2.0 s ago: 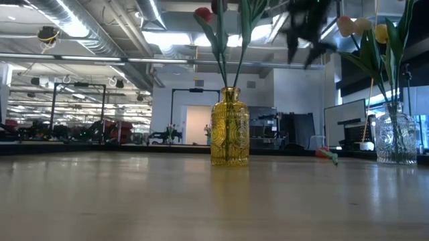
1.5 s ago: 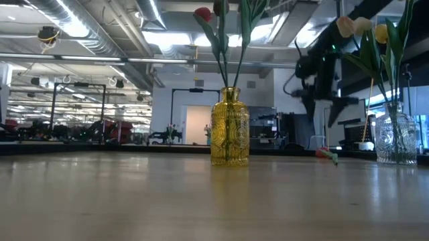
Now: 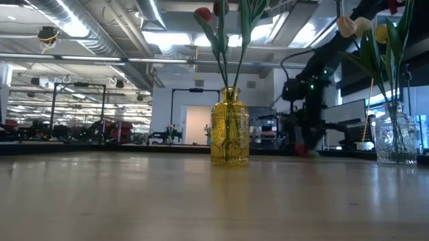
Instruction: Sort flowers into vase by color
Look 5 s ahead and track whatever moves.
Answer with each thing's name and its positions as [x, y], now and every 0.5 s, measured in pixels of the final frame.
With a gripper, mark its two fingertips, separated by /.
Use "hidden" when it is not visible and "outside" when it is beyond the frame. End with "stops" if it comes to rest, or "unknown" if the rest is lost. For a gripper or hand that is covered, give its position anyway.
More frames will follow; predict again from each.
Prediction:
red tulip: [306, 151] [271, 57] hidden hidden hidden [236, 42] [232, 54] [228, 66] stops
robot's right gripper: [303, 150]/[305, 150] [269, 59]/[269, 59] outside outside outside outside outside outside outside outside outside

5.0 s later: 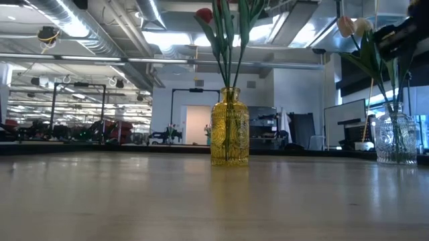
robot's left gripper: outside outside [90, 29]/[82, 25] [89, 51]/[81, 48] [89, 79]/[83, 77] stops
robot's right gripper: outside [366, 19]/[363, 22] [338, 55]/[336, 56] [340, 72]/[338, 73] stops

